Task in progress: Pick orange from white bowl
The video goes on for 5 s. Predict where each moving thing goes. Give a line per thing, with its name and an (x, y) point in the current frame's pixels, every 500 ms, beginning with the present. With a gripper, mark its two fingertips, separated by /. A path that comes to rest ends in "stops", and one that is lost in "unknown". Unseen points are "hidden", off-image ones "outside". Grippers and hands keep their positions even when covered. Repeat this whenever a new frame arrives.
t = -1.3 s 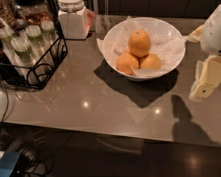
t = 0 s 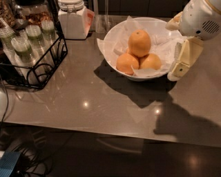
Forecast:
robot gripper with cream fingers: (172, 78)/(167, 27) (158, 67)/(154, 22) (145, 57)/(141, 17) (140, 55)/(135, 18) (134, 53)/(130, 17) (136, 51)/(132, 18) (138, 51)/(134, 18) (142, 53)/(141, 23) (145, 55)/(147, 29) (141, 53)/(145, 32) (140, 53)/(144, 32)

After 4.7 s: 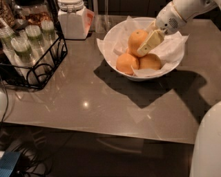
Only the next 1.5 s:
orange: (139, 43) (139, 43) (139, 42) (142, 34)
robot gripper with cream fingers: (140, 53)/(144, 32) (140, 52)/(144, 32) (139, 51)/(144, 32) (142, 46)/(147, 23)

